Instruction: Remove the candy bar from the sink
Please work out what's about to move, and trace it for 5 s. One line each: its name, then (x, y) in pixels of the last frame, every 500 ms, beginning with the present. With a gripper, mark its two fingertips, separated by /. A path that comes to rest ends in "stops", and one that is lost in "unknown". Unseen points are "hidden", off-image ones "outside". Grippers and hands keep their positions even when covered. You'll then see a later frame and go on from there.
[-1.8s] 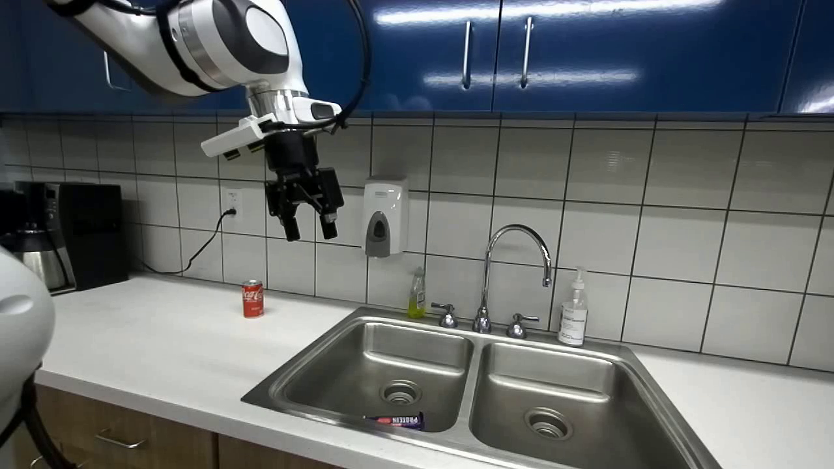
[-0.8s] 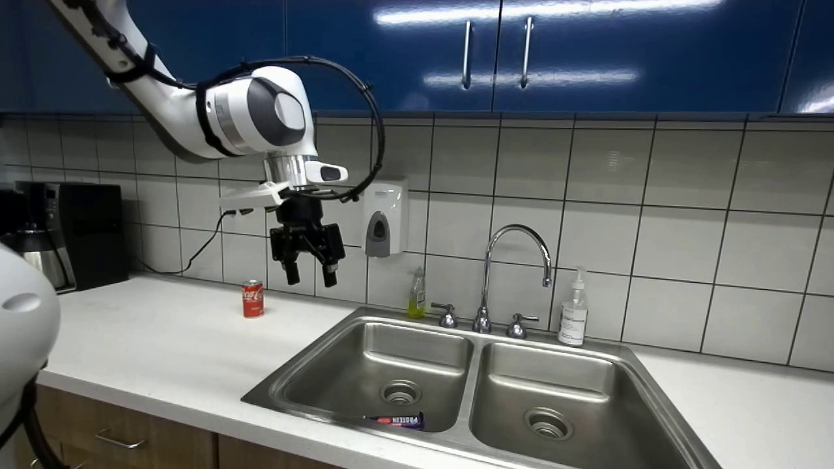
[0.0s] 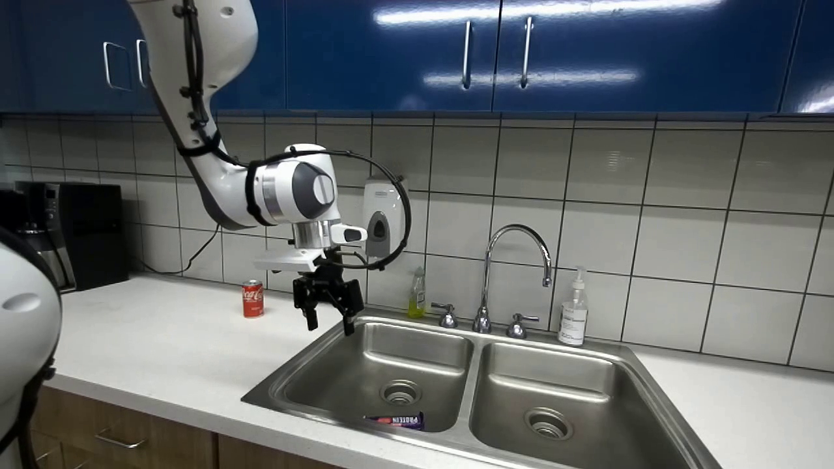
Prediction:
gripper: (350, 333)/(314, 330) (371, 353)/(337, 348) (391, 372)/(358, 366) (396, 392)/(366, 384) (400, 404)/(371, 396) (401, 409)/(372, 400) (401, 409)/(372, 401) (401, 411)/(374, 400) (396, 415)/(374, 401) (393, 418)/(376, 400) (395, 424)/(380, 405)

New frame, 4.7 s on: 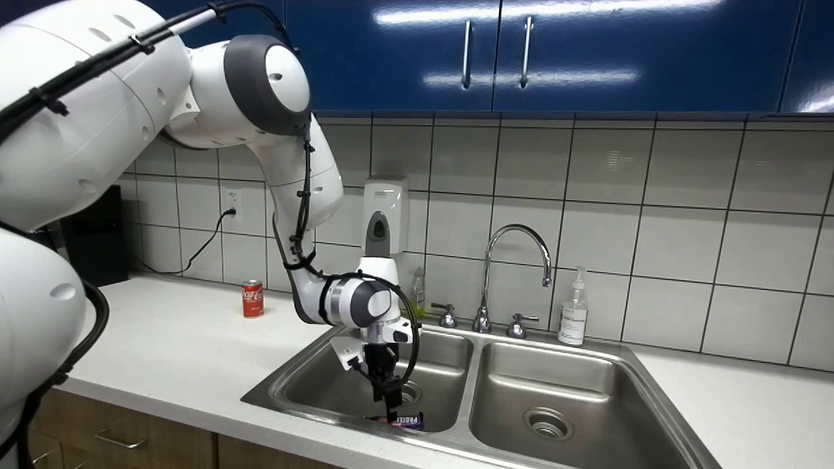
purple protein candy bar: (394, 421) (394, 421) (394, 421) (394, 421) (394, 421) (394, 421) (396, 420) (395, 417) (391, 399) (385, 382) (364, 368)
gripper: (394, 420)/(378, 402) (397, 425)/(383, 406) (406, 429)/(393, 410) (411, 433)/(398, 413) (414, 433)/(402, 415) (413, 429)/(407, 420) (415, 430)/(409, 421) (414, 424)/(407, 416) (411, 403)/(404, 397) (406, 383)/(397, 378) (385, 369)/(375, 367)

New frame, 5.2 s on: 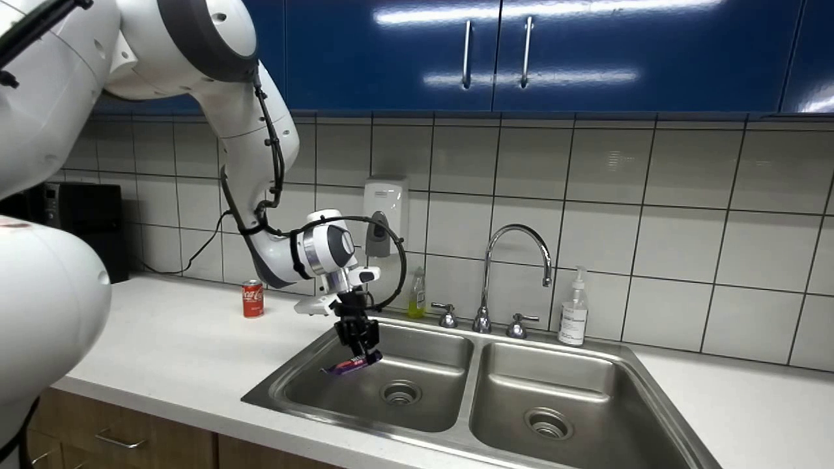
purple protein candy bar: (353, 363) (322, 352) (293, 345) (264, 345) (239, 347) (230, 356) (223, 366) stops
gripper: (373, 363)/(362, 362) (345, 350)/(332, 350) (315, 341)/(300, 342) (284, 340)/(267, 343) (258, 342)/(240, 345) (244, 352)/(226, 356) (249, 354)/(218, 360) (261, 347)/(222, 354) (278, 342)/(240, 348) (310, 343)/(275, 345) (332, 347)/(303, 346)

